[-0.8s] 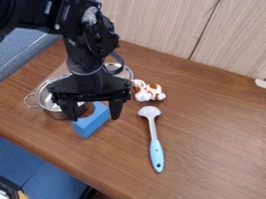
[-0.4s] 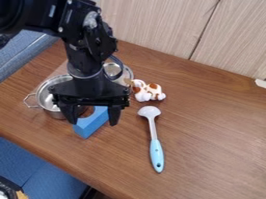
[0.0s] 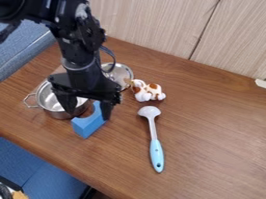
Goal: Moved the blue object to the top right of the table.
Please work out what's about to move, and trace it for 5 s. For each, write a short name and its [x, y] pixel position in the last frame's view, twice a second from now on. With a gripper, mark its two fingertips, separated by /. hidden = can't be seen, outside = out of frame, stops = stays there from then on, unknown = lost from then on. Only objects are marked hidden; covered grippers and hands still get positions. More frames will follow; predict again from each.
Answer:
blue arch block: [91, 119] [91, 119] [91, 119] [95, 123] [95, 119] [127, 104] [157, 96] [181, 92] [206, 88] [215, 87] [214, 88]
black robot gripper: [71, 113]/[106, 119] [79, 113]/[109, 123] [87, 115]/[108, 127] [92, 120]/[104, 127] [92, 114]/[104, 121] [124, 98]/[136, 105] [154, 91]/[166, 98] [179, 88]/[191, 95] [204, 85]/[216, 91] [210, 80]/[227, 86] [204, 72]/[229, 80]

